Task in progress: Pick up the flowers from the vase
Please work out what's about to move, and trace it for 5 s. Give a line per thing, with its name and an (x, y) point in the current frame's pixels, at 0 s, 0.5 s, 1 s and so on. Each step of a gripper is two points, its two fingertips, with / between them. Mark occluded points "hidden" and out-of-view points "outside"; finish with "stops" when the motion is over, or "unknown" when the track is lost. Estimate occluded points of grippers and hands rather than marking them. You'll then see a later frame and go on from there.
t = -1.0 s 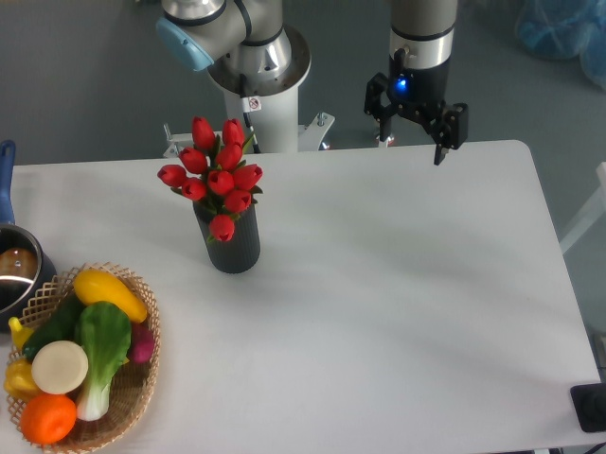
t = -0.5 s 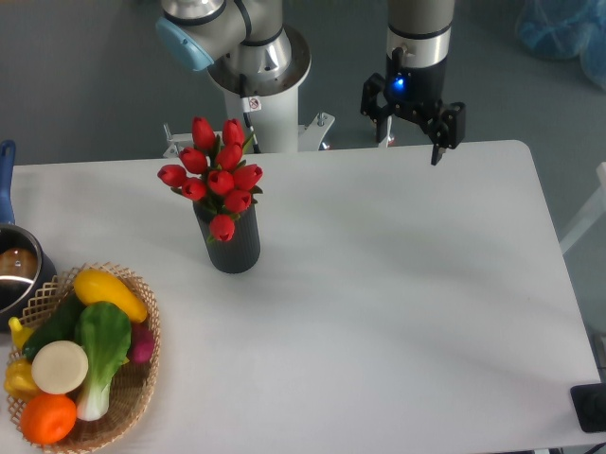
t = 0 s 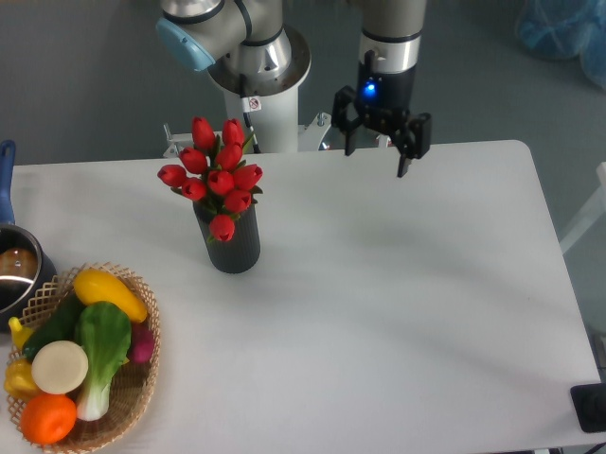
dark ribbed vase: (227, 225) (227, 225) (227, 225) (228, 226) (229, 227) (231, 227) (238, 229) stops
gripper: (399, 173)/(351, 154) (332, 187)/(286, 164) (287, 198)/(243, 169) (276, 214)/(234, 181) (271, 220)/(229, 185) (262, 220)/(235, 198) (249, 210)/(249, 210) (288, 220)/(245, 186) (335, 212)/(287, 183) (320, 208)/(274, 180) (298, 197)/(254, 170)

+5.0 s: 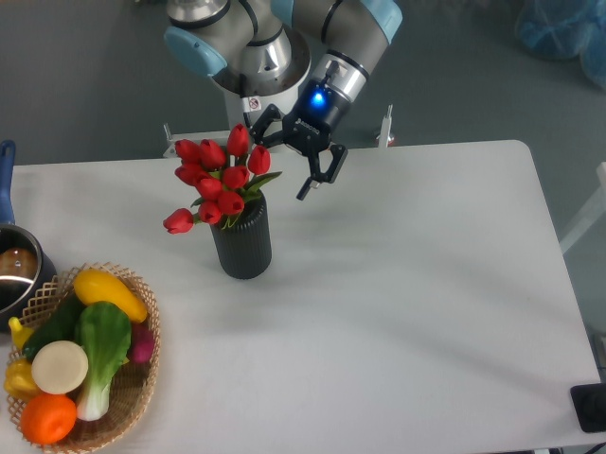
red tulip bouquet: (222, 184) (222, 184) (222, 184) (223, 194) (229, 195) (242, 183) (257, 166) (278, 141) (299, 132) (344, 151) (410, 190)
gripper: (298, 197)/(254, 170) (277, 197)/(233, 167) (264, 205)/(224, 173) (232, 195)/(232, 195) (235, 190)/(235, 190) (241, 175)/(241, 175) (249, 157)/(249, 157) (264, 133)/(264, 133) (275, 120)/(275, 120) (342, 150)/(342, 150) (418, 187)/(418, 187)

